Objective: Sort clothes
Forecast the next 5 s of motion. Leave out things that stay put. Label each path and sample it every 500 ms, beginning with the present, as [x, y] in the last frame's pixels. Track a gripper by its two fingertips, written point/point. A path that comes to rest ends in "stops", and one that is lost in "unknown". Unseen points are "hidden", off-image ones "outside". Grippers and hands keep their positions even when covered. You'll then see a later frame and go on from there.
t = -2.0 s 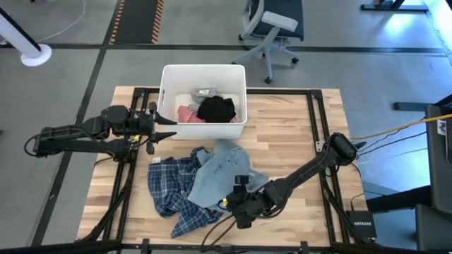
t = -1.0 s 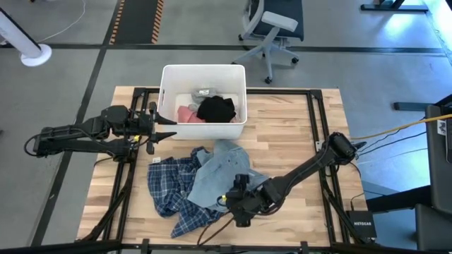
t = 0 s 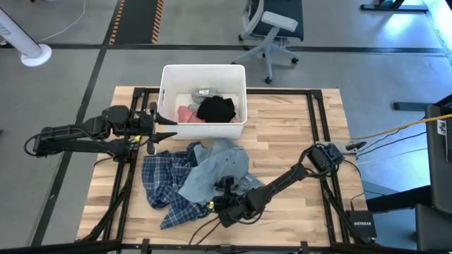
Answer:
light blue garment: [218, 174] [219, 173] [219, 172] [219, 166] [221, 149] [217, 131] [211, 124] [209, 128] [209, 133] stops
robot's right gripper: [215, 200]/[216, 184] [216, 191]/[217, 188] [218, 187]/[218, 185] [218, 174]/[219, 172] [228, 145]/[229, 143] [235, 94]/[236, 92] [208, 60]/[210, 57] [196, 74]/[196, 71] [201, 91]/[203, 81] [215, 92]/[218, 79] [222, 119]/[222, 104]

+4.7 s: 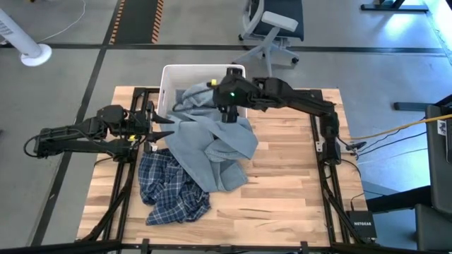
light blue garment: [209, 135] [209, 135] [209, 135] [209, 135] [209, 135] [209, 135] [207, 134] [206, 131] [204, 123] [202, 120] [202, 128]
robot's right gripper: [217, 101]/[219, 87] [227, 138]/[226, 124] [238, 181]/[235, 168] [239, 178]/[242, 166] [242, 159]/[246, 148] [246, 144]/[249, 138] [237, 130]/[238, 129] [222, 96]/[222, 95] [213, 50]/[213, 49] [213, 33]/[214, 31] [211, 75]/[212, 72]

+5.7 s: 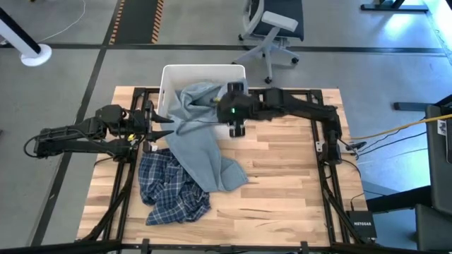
light blue garment: [203, 133] [203, 133] [203, 133] [203, 133] [203, 132] [203, 129] [202, 119] [200, 102] [201, 97] [203, 99] [206, 94]
robot's right gripper: [224, 115]/[223, 104] [227, 165]/[224, 155] [227, 194]/[225, 185] [224, 199]/[222, 190] [215, 190]/[214, 182] [207, 183]/[207, 182] [197, 150]/[197, 149] [198, 62]/[198, 61] [203, 76]/[204, 75] [207, 72]/[212, 62] [218, 76]/[222, 65]

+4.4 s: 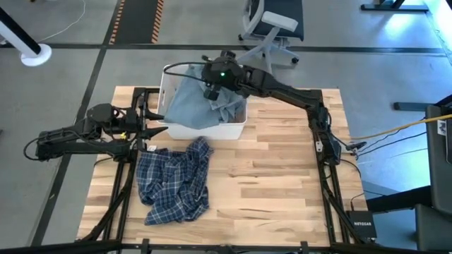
robot's right gripper: [206, 73]/[210, 64] [217, 80]/[221, 69] [215, 68]/[222, 58] [220, 83]/[224, 72] [185, 120]/[186, 109] [201, 100]/[203, 91] [201, 103]/[203, 94] [228, 94]/[231, 83] [224, 104]/[225, 94] [218, 108]/[220, 99] [220, 97]/[223, 87]

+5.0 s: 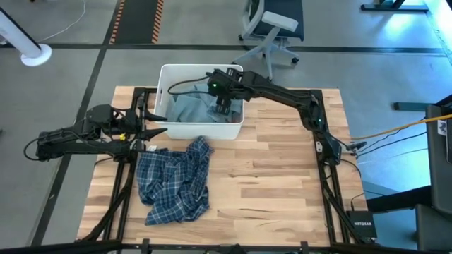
navy plaid garment: [174, 182] [174, 182] [174, 182] [174, 182] [174, 182] [174, 182] [174, 182] [174, 182] [170, 179] [166, 174] [163, 171]
robot's right gripper: [220, 97]/[223, 87] [224, 109]/[226, 100] [214, 101]/[215, 90] [203, 168]/[200, 158] [193, 198]/[191, 188] [193, 198]/[190, 188] [198, 203]/[192, 186] [201, 210]/[195, 193] [192, 196]/[188, 181] [183, 183]/[179, 168] [173, 177]/[169, 163]

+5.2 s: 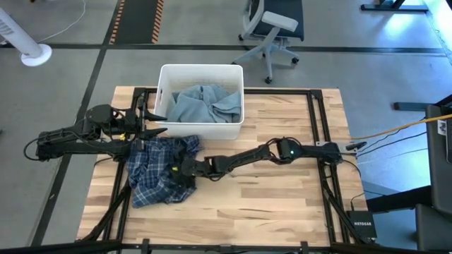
navy plaid garment: [162, 169] [161, 168] [164, 174] [177, 178] [187, 150] [193, 99] [197, 71] [197, 81] [197, 90] [198, 95] [198, 95]
robot's right gripper: [171, 173]/[167, 158] [172, 167]/[168, 153] [171, 172]/[171, 171] [176, 175]/[175, 174] [186, 141]/[185, 140] [200, 57]/[201, 56] [203, 37]/[204, 35] [198, 80]/[199, 78] [212, 86]/[213, 73] [227, 145]/[223, 133] [239, 154]/[234, 145]

